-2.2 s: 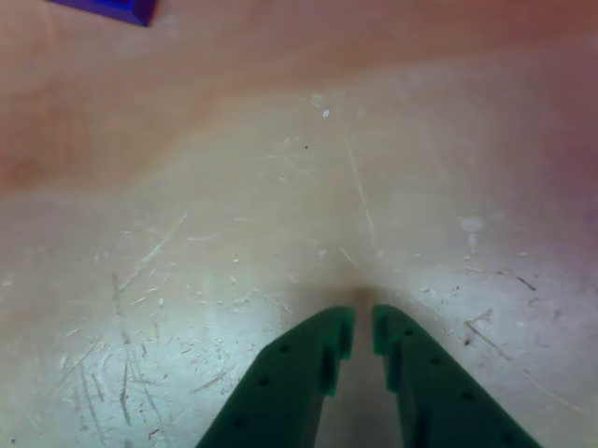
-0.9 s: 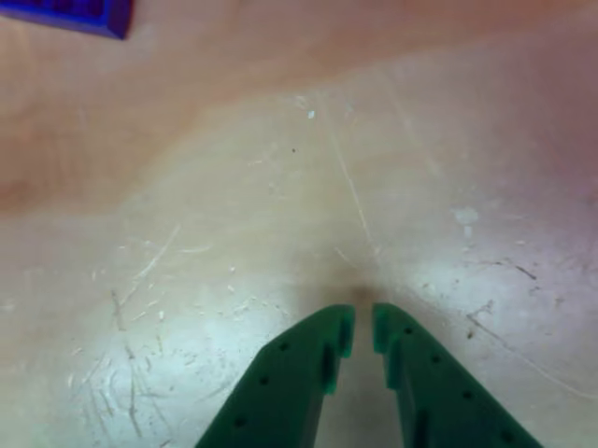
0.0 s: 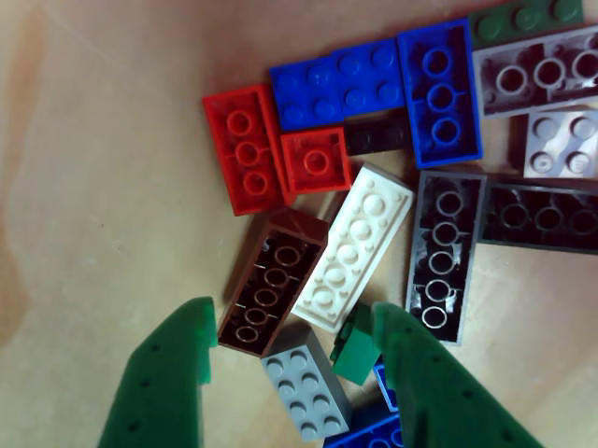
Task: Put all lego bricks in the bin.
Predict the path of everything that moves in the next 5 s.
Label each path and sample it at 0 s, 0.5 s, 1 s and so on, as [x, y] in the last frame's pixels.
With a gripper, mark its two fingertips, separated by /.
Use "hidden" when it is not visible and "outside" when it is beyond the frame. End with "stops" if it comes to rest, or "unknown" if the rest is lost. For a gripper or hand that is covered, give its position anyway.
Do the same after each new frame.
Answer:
brown 2x6 brick: [273, 283] [296, 322] [320, 361] [338, 380] [337, 345] hidden hidden hidden [180, 325] [234, 263] hidden
blue 2x4 brick: [372, 441] [451, 433] [531, 425] [594, 418] hidden [407, 325] [345, 306] [330, 308] [334, 323] [349, 287] hidden
light gray 2x4 brick: [306, 385] [397, 364] [488, 343] [561, 326] hidden [334, 248] [238, 204] [199, 172] [344, 190] hidden [230, 331]
blue 2x2 brick: [402, 381] [464, 330] [526, 280] [576, 240] hidden [329, 147] [214, 58] [194, 4] [366, 68] hidden [253, 231]
green 2x2 brick: [359, 346] [444, 288] [528, 229] [596, 182] hidden [333, 74] [211, 11] hidden [520, 52] hidden [278, 162]
dark gray 2x6 brick: [445, 257] hidden hidden hidden hidden [465, 45] hidden hidden [581, 5] hidden [359, 75]
black 2x4 brick: [545, 217] hidden hidden hidden hidden [548, 32] hidden hidden hidden hidden [455, 81]
white 2x6 brick: [352, 247] [439, 194] [525, 141] [594, 98] hidden [416, 30] hidden hidden [528, 0] hidden [291, 35]
red 2x4 brick: [248, 150] [351, 97] [454, 43] [536, 0] hidden hidden hidden hidden hidden hidden hidden
red 2x2 brick: [316, 161] [409, 106] [503, 51] [577, 7] hidden hidden hidden hidden hidden hidden hidden
light gray 2x2 brick: [561, 145] hidden hidden hidden hidden [575, 0] hidden hidden hidden hidden [492, 25]
gray 2x4 brick: [547, 72] hidden hidden hidden hidden hidden hidden hidden hidden hidden [533, 0]
green gripper: [209, 301]/[376, 305] [242, 301]/[376, 306] [274, 302]/[377, 306] [292, 302]/[377, 306] [234, 301]/[376, 306] [196, 302]/[376, 306] [219, 300]/[376, 305] [260, 300]/[376, 305] [292, 302]/[378, 306] [275, 301]/[377, 306] [232, 300]/[377, 306]

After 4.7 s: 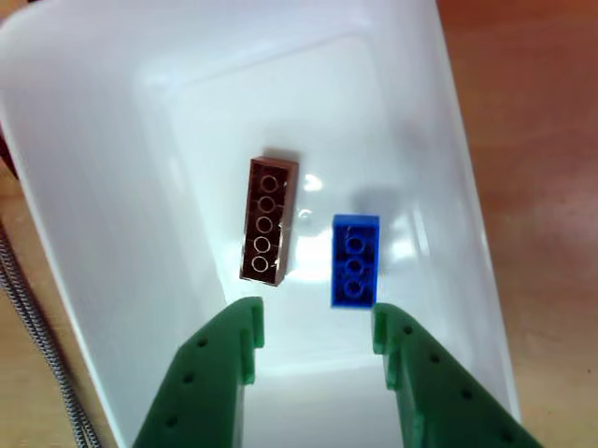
brown 2x6 brick: [269, 221] hidden hidden hidden [73, 339] [266, 203] hidden hidden hidden hidden hidden
blue 2x4 brick: [355, 261] hidden hidden hidden [111, 360] [299, 228] hidden hidden hidden hidden hidden
light gray 2x4 brick: hidden [230, 331] [289, 313] [337, 301] [340, 307] [337, 309] hidden hidden hidden hidden hidden
blue 2x2 brick: hidden [253, 231] [344, 196] [406, 160] [433, 177] hidden [231, 180] [264, 215] [306, 260] [328, 305] [338, 352]
green 2x2 brick: hidden [278, 162] [402, 111] [487, 63] [480, 112] hidden [277, 119] [329, 165] [395, 222] [427, 245] [436, 244]
dark gray 2x6 brick: hidden [359, 75] [492, 33] [593, 0] [563, 58] hidden [376, 54] [444, 120] [530, 202] [568, 250] [575, 275]
black 2x4 brick: hidden [455, 81] hidden hidden hidden hidden [462, 86] [512, 168] [573, 271] hidden hidden
white 2x6 brick: hidden [291, 35] hidden hidden [516, 7] hidden [316, 2] [399, 51] [502, 113] [550, 145] [561, 156]
light gray 2x2 brick: hidden [492, 25] hidden hidden hidden hidden [511, 39] hidden hidden hidden hidden
gray 2x4 brick: hidden [533, 0] hidden hidden hidden hidden [556, 0] hidden hidden hidden hidden
green gripper: [259, 300]/[377, 306] [214, 300]/[377, 306] [244, 300]/[376, 306] [279, 300]/[376, 305] [300, 302]/[377, 306] [290, 302]/[376, 307] [250, 301]/[376, 307] [233, 301]/[377, 307] [221, 301]/[377, 306] [248, 301]/[377, 306] [299, 302]/[378, 306]

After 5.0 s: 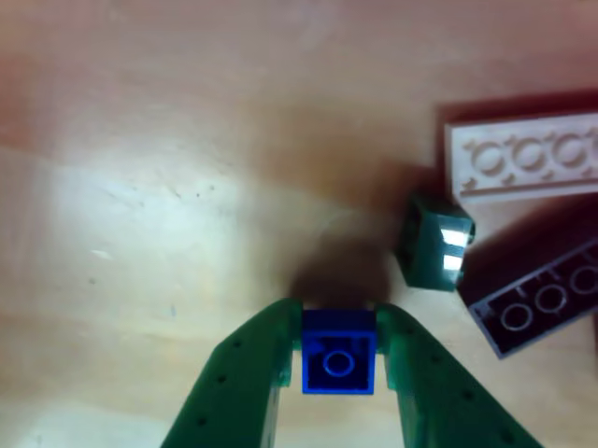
brown 2x6 brick: hidden hidden hidden hidden hidden hidden hidden hidden [279, 269] [302, 267] hidden
blue 2x4 brick: hidden hidden hidden hidden hidden hidden hidden hidden [308, 303] [330, 300] hidden
light gray 2x4 brick: hidden hidden hidden hidden hidden hidden hidden hidden [433, 317] [463, 312] hidden
blue 2x2 brick: [338, 352] hidden hidden hidden hidden hidden hidden hidden [354, 189] [379, 181] hidden
green 2x2 brick: [436, 244] [415, 232] [393, 220] [371, 208] [349, 243] [327, 277] [320, 297] [335, 296] [339, 297] [418, 339] hidden
dark gray 2x6 brick: [575, 275] [530, 222] [485, 169] [440, 116] [422, 125] [405, 134] [390, 141] [380, 142] hidden hidden [279, 87]
black 2x4 brick: hidden hidden hidden [535, 79] [533, 91] [530, 102] [525, 112] [516, 120] hidden hidden [393, 102]
white 2x6 brick: [561, 156] [492, 136] [424, 117] [356, 97] [324, 126] [292, 154] [265, 171] [247, 171] hidden hidden [149, 72]
red 2x4 brick: hidden hidden hidden [249, 9] [188, 22] [127, 34] [83, 39] [63, 32] hidden hidden hidden
black 1x2 brick: hidden hidden hidden [378, 0] [344, 3] [309, 5] [283, 6] [270, 5] hidden hidden hidden
red 2x2 brick: hidden hidden hidden [300, 13] [251, 24] [201, 35] [165, 39] [149, 35] hidden hidden hidden
blue 2x4 brick: hidden hidden hidden [443, 0] [416, 0] [390, 0] [369, 0] [358, 0] hidden hidden hidden
light gray 2x2 brick: hidden hidden hidden [548, 9] [541, 13] [534, 17] [524, 22] [509, 30] hidden hidden [407, 24]
green gripper: [299, 302]/[378, 306] [280, 301]/[377, 306] [261, 300]/[377, 306] [242, 299]/[376, 305] [250, 299]/[376, 305] [258, 299]/[376, 305] [271, 299]/[377, 305] [293, 301]/[379, 305] [300, 302]/[379, 306] [228, 302]/[376, 306] [208, 301]/[376, 306]

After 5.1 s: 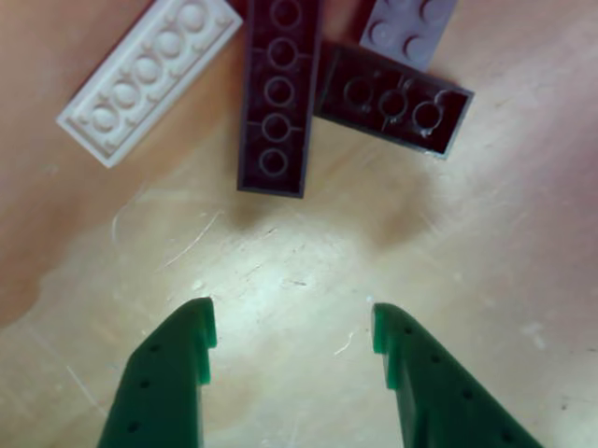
brown 2x6 brick: hidden hidden hidden hidden hidden [229, 354] hidden hidden hidden [145, 341] [155, 245]
blue 2x4 brick: hidden hidden hidden hidden hidden [273, 375] hidden hidden hidden hidden [218, 276]
light gray 2x4 brick: hidden hidden hidden hidden hidden [392, 362] hidden hidden hidden [297, 369] [374, 278]
blue 2x2 brick: hidden hidden hidden hidden [390, 293] [355, 259] hidden hidden hidden [256, 251] [332, 121]
green 2x2 brick: hidden hidden hidden hidden hidden [375, 424] hidden hidden hidden [278, 416] [343, 343]
dark gray 2x6 brick: [279, 87] [243, 198] [287, 251] [331, 305] [340, 315] [331, 304] hidden hidden hidden [241, 292] [298, 187]
black 2x4 brick: [393, 102] [368, 262] [418, 236] [468, 210] hidden hidden [374, 95] [303, 232] [281, 310] [303, 325] [307, 301]
white 2x6 brick: [149, 72] [106, 220] [109, 226] [112, 232] hidden hidden [47, 118] [16, 273] [214, 241] [572, 60] hidden
red 2x4 brick: hidden [0, 37] [15, 62] [30, 87] hidden hidden [0, 0] hidden hidden [575, 0] hidden
black 1x2 brick: hidden [179, 82] [197, 110] [215, 137] hidden hidden [144, 32] [72, 180] hidden hidden hidden
red 2x2 brick: hidden [54, 65] [78, 94] [101, 123] hidden hidden [39, 13] hidden hidden hidden hidden
blue 2x2 brick: hidden [93, 0] [116, 25] [138, 50] hidden hidden hidden hidden hidden hidden hidden
blue 2x2 brick: hidden [185, 13] [203, 42] [222, 72] hidden hidden [157, 0] [74, 131] hidden hidden hidden
blue 2x4 brick: hidden [280, 0] [301, 11] [322, 21] hidden hidden hidden [114, 136] hidden hidden hidden
light gray 2x2 brick: [407, 24] [382, 181] [409, 148] [436, 115] hidden hidden [336, 9] [260, 147] hidden hidden hidden
gray 2x4 brick: hidden [404, 84] [441, 61] [478, 37] hidden hidden hidden [246, 147] hidden hidden hidden
dark green 1x3 brick: hidden [402, 13] hidden hidden hidden hidden hidden [232, 82] hidden hidden hidden
green gripper: [208, 301]/[377, 306] [205, 301]/[377, 306] [248, 301]/[379, 306] [290, 301]/[380, 305] [300, 303]/[380, 307] [226, 303]/[377, 306] [160, 305]/[377, 305] [160, 304]/[377, 305] [188, 303]/[378, 306] [224, 303]/[380, 308] [213, 301]/[376, 306]

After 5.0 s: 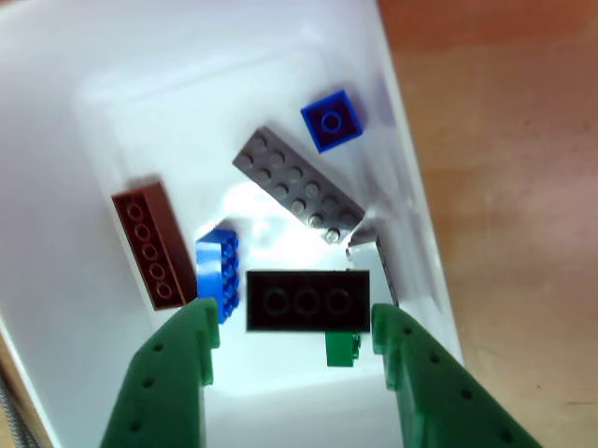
brown 2x6 brick: [155, 245] hidden hidden hidden hidden hidden hidden hidden hidden [364, 294] [301, 278]
blue 2x4 brick: [218, 276] hidden hidden hidden hidden hidden hidden hidden hidden [441, 315] [384, 295]
light gray 2x4 brick: [374, 278] hidden hidden hidden hidden hidden hidden hidden hidden [534, 316] [481, 287]
blue 2x2 brick: [332, 121] hidden hidden hidden hidden hidden hidden hidden hidden [498, 183] [427, 143]
green 2x2 brick: [343, 343] hidden hidden hidden hidden hidden hidden hidden hidden [514, 365] [465, 339]
dark gray 2x6 brick: [298, 187] [238, 446] hidden hidden hidden hidden hidden hidden hidden [473, 245] [408, 217]
black 2x4 brick: [307, 301] hidden hidden hidden hidden hidden hidden hidden hidden [494, 217] [426, 182]
white 2x6 brick: hidden [462, 128] [395, 166] [302, 315] [339, 328] hidden hidden hidden hidden hidden [285, 294]
red 2x4 brick: hidden [432, 52] [292, 79] [146, 236] hidden hidden [405, 96] [349, 237] [340, 300] [340, 302] [389, 386]
black 1x2 brick: hidden [529, 74] [454, 48] [332, 185] hidden hidden [542, 103] [538, 236] [509, 306] hidden hidden
red 2x2 brick: hidden [467, 66] [355, 80] [225, 237] hidden hidden [455, 113] [430, 249] [439, 261] hidden hidden
blue 2x2 brick: hidden [496, 31] [373, 7] [222, 154] hidden hidden [482, 56] [444, 163] [386, 152] hidden hidden
blue 2x2 brick: hidden [541, 39] [446, 0] [302, 126] hidden hidden [543, 53] [543, 171] [539, 231] hidden hidden
blue 2x4 brick: hidden [591, 14] hidden [371, 17] hidden hidden [596, 0] [591, 82] [553, 117] hidden hidden
green gripper: [213, 301]/[376, 306] [151, 306]/[376, 306] [160, 304]/[376, 305] [249, 301]/[376, 305] [300, 301]/[378, 306] [232, 302]/[377, 306] [164, 303]/[376, 305] [193, 303]/[376, 306] [299, 301]/[379, 305] [300, 303]/[378, 307] [184, 302]/[376, 306]

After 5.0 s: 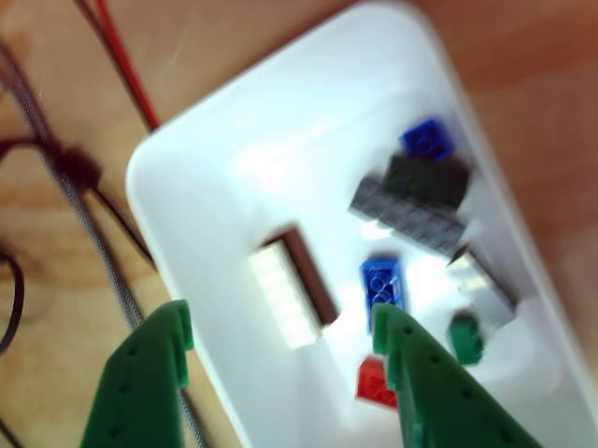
brown 2x6 brick: [301, 278] hidden hidden hidden [223, 224] [109, 336] hidden hidden hidden hidden hidden
blue 2x4 brick: [384, 295] hidden hidden hidden [299, 260] hidden hidden hidden hidden hidden hidden
light gray 2x4 brick: [481, 287] hidden hidden hidden [392, 271] hidden hidden hidden hidden hidden hidden
blue 2x2 brick: [427, 143] hidden hidden hidden [376, 121] hidden hidden hidden hidden hidden hidden
green 2x2 brick: [465, 339] hidden hidden hidden [364, 317] hidden hidden hidden hidden hidden hidden
dark gray 2x6 brick: [408, 217] hidden hidden hidden [339, 189] [206, 288] hidden hidden hidden hidden hidden
black 2x4 brick: [426, 182] hidden hidden hidden [367, 157] [223, 258] hidden hidden hidden hidden hidden
white 2x6 brick: [285, 294] hidden hidden hidden [204, 235] [81, 351] hidden hidden hidden hidden hidden
red 2x4 brick: [389, 386] hidden hidden hidden [285, 359] hidden hidden hidden hidden hidden hidden
black 1x2 brick: hidden [408, 63] [298, 315] [338, 340] [338, 343] hidden hidden hidden hidden hidden hidden
red 2x2 brick: hidden [439, 2] [319, 254] [309, 243] hidden hidden hidden [288, 271] [330, 289] [346, 276] [343, 278]
blue 2x2 brick: hidden hidden [309, 131] [280, 140] hidden hidden hidden [265, 162] [284, 174] [308, 169] [305, 179]
blue 2x2 brick: hidden [505, 47] [396, 264] [384, 251] hidden hidden hidden [369, 257] [392, 220] [416, 206] [413, 217]
blue 2x4 brick: hidden [575, 0] [435, 160] [408, 147] hidden hidden hidden [395, 151] [417, 109] [443, 95] [440, 105]
light gray 2x2 brick: hidden [596, 70] [509, 304] [480, 312] hidden hidden hidden [474, 341] [507, 363] [531, 362] [530, 372]
gray 2x4 brick: hidden hidden [556, 231] [528, 237] hidden hidden hidden [517, 269] [549, 277] [573, 275] [571, 285]
dark green 1x3 brick: hidden hidden [534, 161] [505, 167] hidden hidden hidden [491, 197] [529, 195] [557, 190] [553, 200]
green gripper: [184, 302]/[376, 306] [196, 300]/[377, 304] [212, 300]/[377, 305] [299, 301]/[378, 304] [299, 303]/[377, 306] [217, 304]/[376, 306] [172, 303]/[376, 306] [189, 301]/[377, 305] [224, 299]/[377, 304] [282, 301]/[377, 306] [223, 299]/[377, 305]

